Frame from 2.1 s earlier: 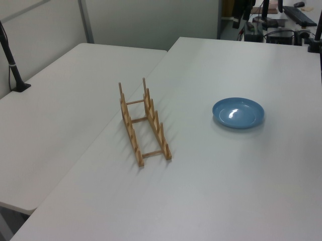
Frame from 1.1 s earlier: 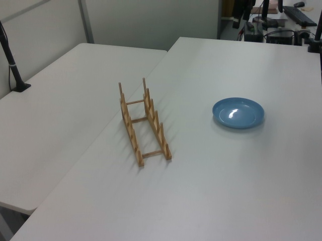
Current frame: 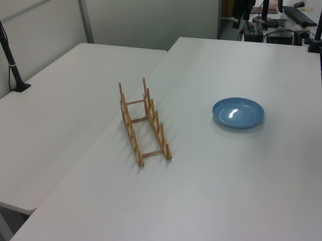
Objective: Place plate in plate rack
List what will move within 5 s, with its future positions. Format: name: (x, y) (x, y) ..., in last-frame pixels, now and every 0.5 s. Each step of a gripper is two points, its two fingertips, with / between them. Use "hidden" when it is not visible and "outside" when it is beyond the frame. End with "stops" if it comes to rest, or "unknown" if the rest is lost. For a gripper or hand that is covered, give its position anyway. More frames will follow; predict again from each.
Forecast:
blue plate: (238, 113) (238, 113) (238, 113) (238, 113) (238, 113) (236, 113) (230, 112) (221, 101) (201, 71) (177, 58) (155, 61)
gripper: (245, 20)/(236, 28) (245, 20)/(236, 28) (247, 22)/(245, 31) (253, 46)/(255, 56) (243, 72)/(246, 83) (235, 94)/(234, 105) (233, 102)/(233, 105) (227, 95)/(226, 95) (211, 64)/(211, 64) (190, 38)/(190, 38) (169, 46)/(169, 46)

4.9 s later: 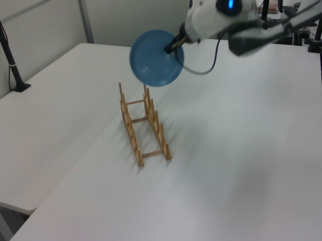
blue plate: (156, 58) (152, 70) (150, 66) (146, 60) (142, 54) (139, 50) (138, 68) (138, 75) (138, 81) (135, 80) (142, 92)
gripper: (174, 43)/(174, 43) (161, 50)/(161, 50) (159, 44)/(159, 44) (156, 38)/(156, 38) (151, 30)/(151, 30) (146, 23)/(146, 23) (143, 41)/(143, 41) (142, 50)/(142, 50) (140, 56)/(140, 56) (140, 55)/(139, 56) (145, 43)/(134, 56)

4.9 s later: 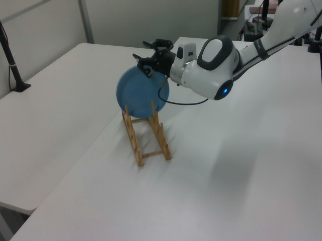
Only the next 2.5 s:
blue plate: (143, 92) (139, 94) stops
gripper: (143, 45)/(135, 55) (147, 40)/(131, 59) (157, 27)/(137, 39) (185, 16)/(162, 19) (240, 16)/(219, 23) (270, 9)/(254, 16)

